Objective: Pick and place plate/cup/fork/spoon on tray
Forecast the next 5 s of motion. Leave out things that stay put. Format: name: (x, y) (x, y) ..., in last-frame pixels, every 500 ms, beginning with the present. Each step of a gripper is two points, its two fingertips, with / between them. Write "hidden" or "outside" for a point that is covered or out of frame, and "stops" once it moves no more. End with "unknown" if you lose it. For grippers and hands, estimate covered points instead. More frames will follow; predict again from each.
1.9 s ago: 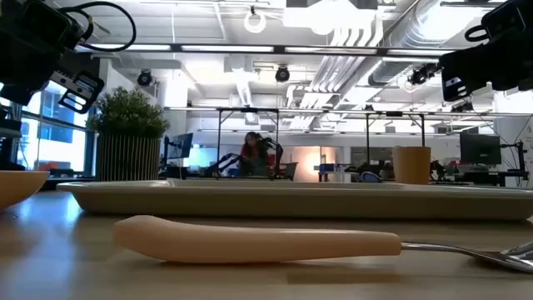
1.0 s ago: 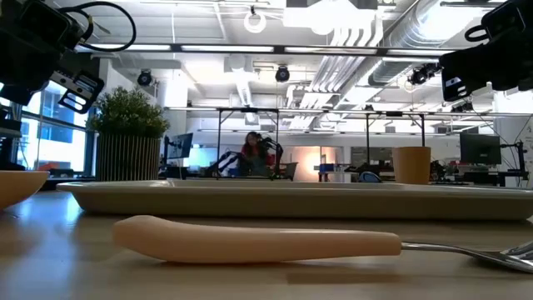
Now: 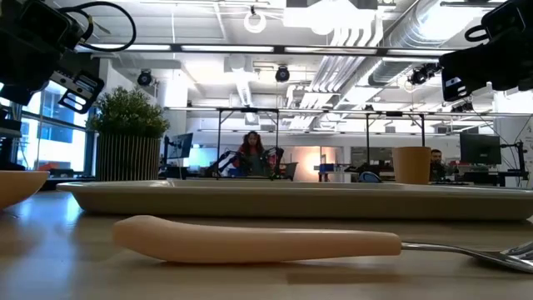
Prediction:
robot's left gripper: outside outside outside (19, 47)/(19, 47) (19, 42)/(19, 42) (18, 43)/(18, 43) (20, 38)/(20, 38) (42, 49)/(42, 49) (124, 43)/(124, 43) (135, 72)/(135, 72) (140, 89)/(140, 89)
robot's right gripper: (443, 60)/(443, 60) (443, 60)/(443, 60) (443, 60)/(443, 60) (442, 60)/(442, 60) (439, 45)/(438, 45) (419, 49)/(419, 49) (405, 74)/(403, 85) (386, 73)/(383, 93) (329, 67)/(328, 85) (293, 68)/(301, 78) (322, 104)/(330, 109)

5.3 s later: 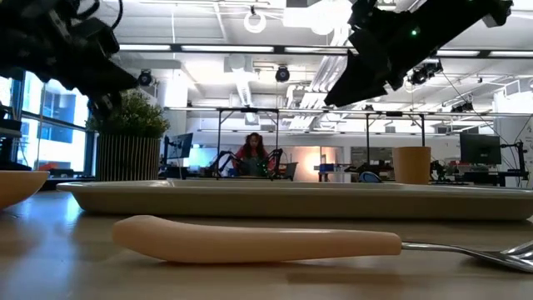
peach plate: (17, 188) (17, 188) (17, 188) (18, 187) (21, 185) (76, 152) (142, 115) (264, 101) (297, 155) (309, 178) (309, 182)
beige tray: (303, 200) (303, 200) (303, 200) (303, 200) (303, 200) (311, 200) (321, 200) stops
robot's left gripper: (134, 86)/(134, 86) (57, 124)/(57, 124) (65, 113)/(63, 111) (23, 172)/(0, 167) outside (18, 155)/(17, 154) (156, 100)/(156, 100) (227, 102)/(227, 102) (248, 155)/(248, 155) (261, 171)/(264, 169) (255, 121)/(259, 118)
robot's right gripper: (327, 102)/(336, 104) (330, 101)/(336, 103) (326, 97)/(335, 101) (327, 100)/(336, 107) (326, 100)/(335, 106) (329, 101)/(335, 110) (329, 71)/(337, 77) (377, 74)/(385, 76) (395, 106)/(409, 108) (390, 129)/(407, 131) (365, 102)/(382, 103)

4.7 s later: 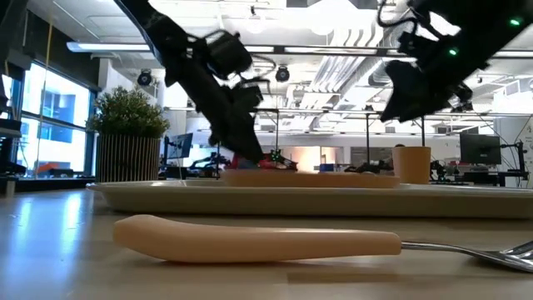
peach cup: (411, 167) (411, 167) (411, 167) (411, 167) (411, 167) (412, 167) (412, 167) (372, 141) (332, 115) (303, 95) (292, 87)
robot's left gripper: (258, 159)/(262, 157) (251, 105)/(254, 103) (260, 112)/(264, 112) (273, 113)/(276, 113) (271, 120)/(273, 121) (269, 126)/(271, 127) (267, 131)/(269, 132) (265, 114)/(268, 115) (273, 82)/(276, 82) (280, 61)/(284, 64) (282, 57)/(286, 59)
robot's right gripper: (380, 118)/(397, 119) (364, 101)/(383, 103) (357, 98)/(375, 98) (372, 116)/(385, 116) (414, 134)/(429, 131) (427, 147)/(438, 145) (424, 155)/(432, 154) (382, 140)/(382, 140) (340, 95)/(340, 95) (312, 76)/(312, 76) (301, 66)/(302, 66)

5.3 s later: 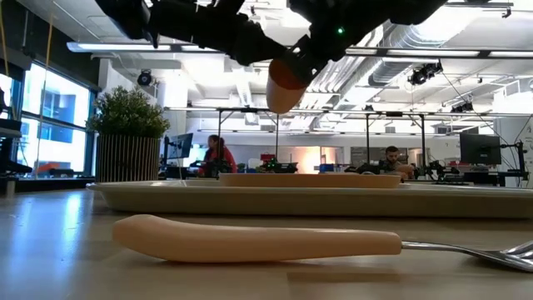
peach cup: (286, 84) (274, 98) (261, 111) (244, 127) (213, 156) (207, 162) stops
robot's left gripper: (286, 50)/(290, 53) (281, 66)/(285, 70) (280, 77)/(280, 77) (238, 107)/(238, 107) (209, 149)/(210, 149) (211, 142)/(211, 141) (210, 96)/(213, 95) (238, 89)/(240, 87) (263, 49)/(265, 45) (255, 63)/(257, 59) (256, 61)/(258, 58)
robot's right gripper: (296, 63)/(296, 63) (293, 50)/(293, 50) (285, 48)/(287, 47) (316, 58)/(330, 56) (336, 77)/(349, 73) (342, 86)/(357, 83) (375, 98)/(391, 97) (468, 108)/(485, 114) outside outside outside

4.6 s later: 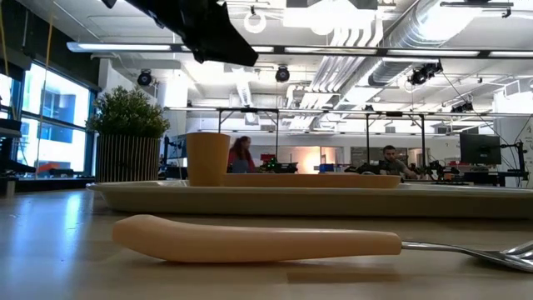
spoon with peach handle: hidden hidden hidden hidden hidden hidden hidden (508, 122) (488, 135) (462, 160) (443, 180)
robot's left gripper: (255, 63)/(257, 59) (256, 62)/(257, 59) (253, 66)/(255, 62) (252, 66)/(255, 64) (251, 68)/(254, 66) (250, 70)/(252, 68) (250, 70)/(252, 68) (250, 69)/(252, 66) (247, 70)/(248, 67) (241, 76)/(241, 73) (235, 58)/(235, 53)
robot's right gripper: outside outside outside outside outside outside outside outside (436, 128)/(436, 128) (428, 154)/(428, 154) (435, 184)/(435, 184)

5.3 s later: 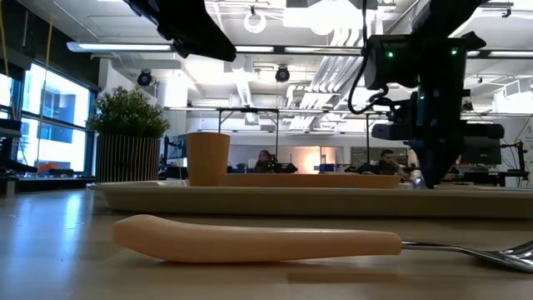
peach plate: (309, 182) (309, 182) (304, 182) (296, 182) stops
spoon with peach handle: (431, 184) (418, 185) hidden hidden hidden hidden hidden hidden hidden hidden hidden
fork with peach handle: (312, 244) (312, 244) (312, 244) (312, 244) (312, 244) (312, 244) (312, 244) (312, 244) (295, 244) (289, 233) (296, 215)
robot's left gripper: (235, 59)/(235, 54) (235, 60)/(235, 55) (235, 60)/(235, 55) (233, 62)/(233, 58) (232, 63)/(232, 60) (218, 78)/(216, 75) (175, 80)/(166, 71) (169, 121)/(141, 116) (201, 138)/(180, 135) (185, 145)/(161, 141) (192, 148)/(171, 144)
robot's right gripper: (430, 187)/(430, 187) (419, 186)/(422, 186) (402, 184)/(416, 185) (379, 174)/(387, 176) (384, 179)/(391, 179) (368, 163)/(375, 164) (398, 88)/(399, 100) outside outside outside outside

